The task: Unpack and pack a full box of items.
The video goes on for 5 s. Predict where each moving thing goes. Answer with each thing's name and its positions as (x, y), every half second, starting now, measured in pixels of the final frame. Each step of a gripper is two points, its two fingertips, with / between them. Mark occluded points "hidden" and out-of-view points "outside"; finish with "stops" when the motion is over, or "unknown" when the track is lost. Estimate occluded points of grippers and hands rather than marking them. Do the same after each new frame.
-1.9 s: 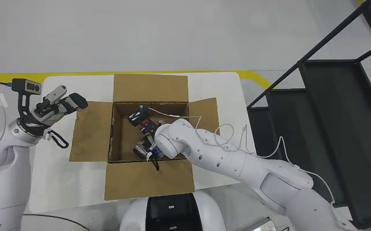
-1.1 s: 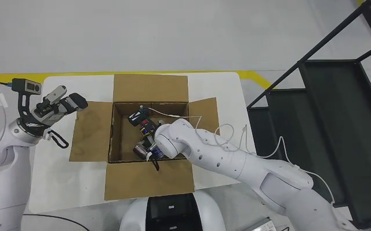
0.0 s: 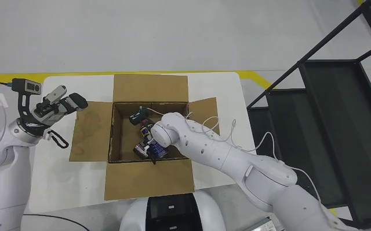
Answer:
blue WD-40 spray can with red cap: (152, 139) (151, 139) (151, 137) (155, 130) (161, 124) (163, 122) (187, 118) (216, 112) (238, 107) (250, 108) (251, 110)
robot's right gripper: (140, 145)/(160, 130) (141, 146)/(159, 133) (145, 142)/(157, 133) (146, 134)/(160, 125) (155, 126)/(170, 117) (155, 127)/(170, 117) (163, 124)/(177, 113) (214, 123)/(224, 112) (221, 117)/(231, 107) (253, 104)/(266, 103) (243, 109)/(257, 110)

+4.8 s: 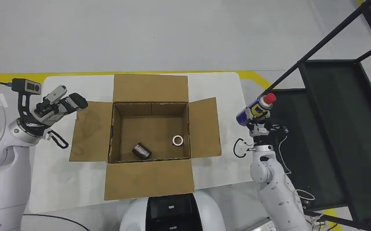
blue WD-40 spray can with red cap: (255, 110) (244, 111) (240, 110) stops
robot's right gripper: (248, 107)/(261, 108) (237, 108)/(251, 110) (233, 108)/(246, 109) (226, 111)/(250, 113) (238, 110)/(267, 111) (216, 119)/(250, 108) (211, 122)/(245, 109) (211, 122)/(245, 109) (211, 122)/(245, 109) (183, 135)/(212, 112) (171, 146)/(197, 119)

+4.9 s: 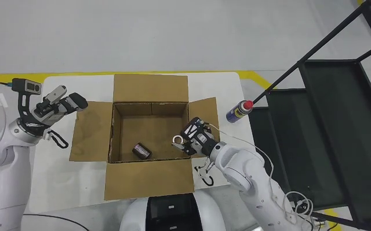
shiny metal cylinder: (142, 151) (142, 151) (142, 151) (142, 151) (142, 151) (142, 151) (142, 151) (143, 150) (145, 145) (147, 142) (148, 142)
robot's right gripper: (171, 146)/(197, 119) (168, 146)/(194, 119) (142, 156)/(164, 126) (141, 152)/(165, 126) (136, 156)/(159, 130) (131, 158)/(154, 134) (133, 161)/(155, 138) (133, 158)/(151, 141) (140, 146)/(146, 140) (142, 144)/(153, 134) (137, 151)/(161, 132)

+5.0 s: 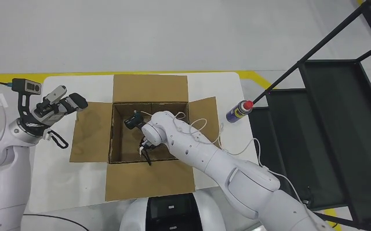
shiny metal cylinder: (148, 142) (147, 141) (144, 137) (141, 128) (141, 128) (139, 128) (150, 126) (197, 126) (207, 125) (218, 129) (232, 134)
robot's right gripper: (137, 151)/(161, 132) (141, 150)/(159, 136) (139, 142)/(148, 134) (140, 136)/(149, 127) (140, 136)/(149, 127) (140, 136)/(149, 127) (141, 136)/(150, 125) (194, 130)/(202, 119) (198, 130)/(204, 120) (224, 124)/(232, 116) (228, 136)/(237, 131)

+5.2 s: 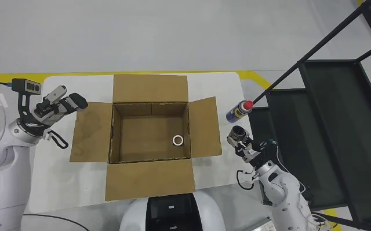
robot's right gripper: (228, 136)/(237, 131) (228, 136)/(236, 132) (230, 132)/(238, 130) (229, 131)/(237, 129) (227, 138)/(249, 132) (233, 143)/(256, 132) (224, 143)/(251, 122) (223, 142)/(250, 122) (188, 153)/(210, 118) (167, 155)/(178, 119) (167, 155)/(177, 119)

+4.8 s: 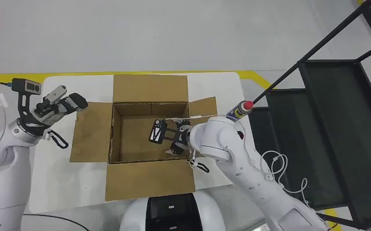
robot's right gripper: (167, 155)/(177, 119) (169, 154)/(180, 120) (170, 148)/(174, 116) (170, 148)/(174, 115) (170, 148)/(174, 115) (170, 147)/(174, 115) (174, 145)/(177, 118) (178, 144)/(180, 122) (178, 143)/(179, 126) (178, 143)/(178, 129) (178, 136)/(178, 135)

